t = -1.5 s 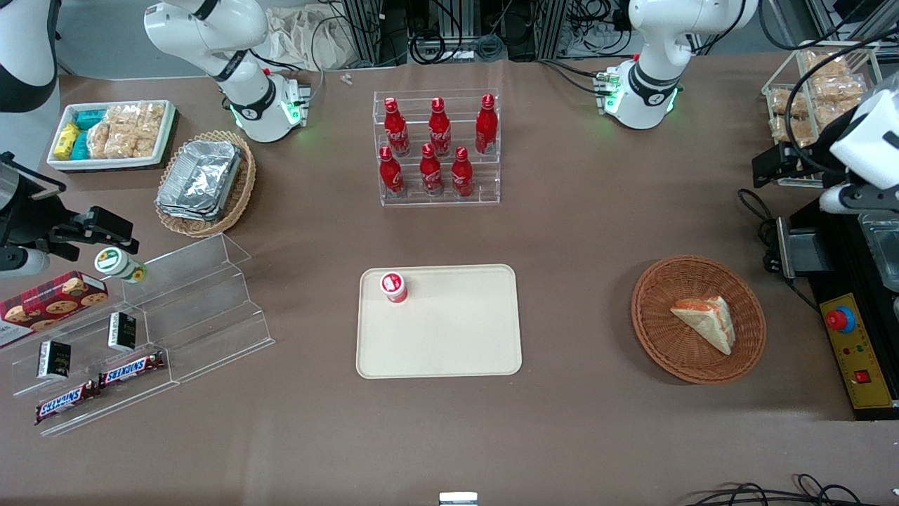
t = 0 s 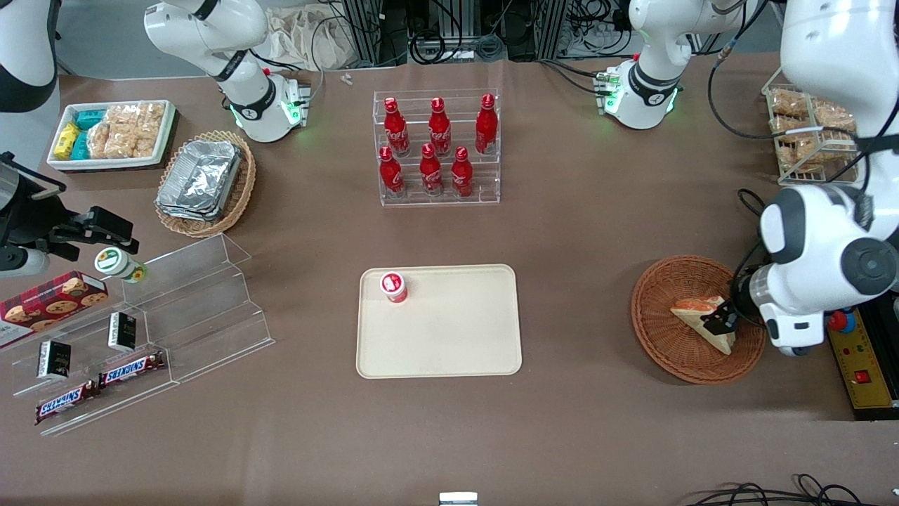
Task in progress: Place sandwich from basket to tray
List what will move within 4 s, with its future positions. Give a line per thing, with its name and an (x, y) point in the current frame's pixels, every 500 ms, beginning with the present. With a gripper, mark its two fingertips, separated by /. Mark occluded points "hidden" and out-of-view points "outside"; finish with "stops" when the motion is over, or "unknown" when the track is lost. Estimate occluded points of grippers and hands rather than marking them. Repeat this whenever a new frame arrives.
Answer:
triangular sandwich: (708, 322) (708, 322) (711, 320) (673, 308) (560, 287) (512, 302) (496, 319) stops
right gripper: (705, 326)/(722, 304) (700, 331)/(720, 310) (705, 326)/(721, 309) (668, 308)/(684, 297) (549, 277)/(571, 280) (501, 302)/(523, 305) (484, 320)/(507, 322) (486, 320)/(513, 321) (567, 290)/(595, 293)

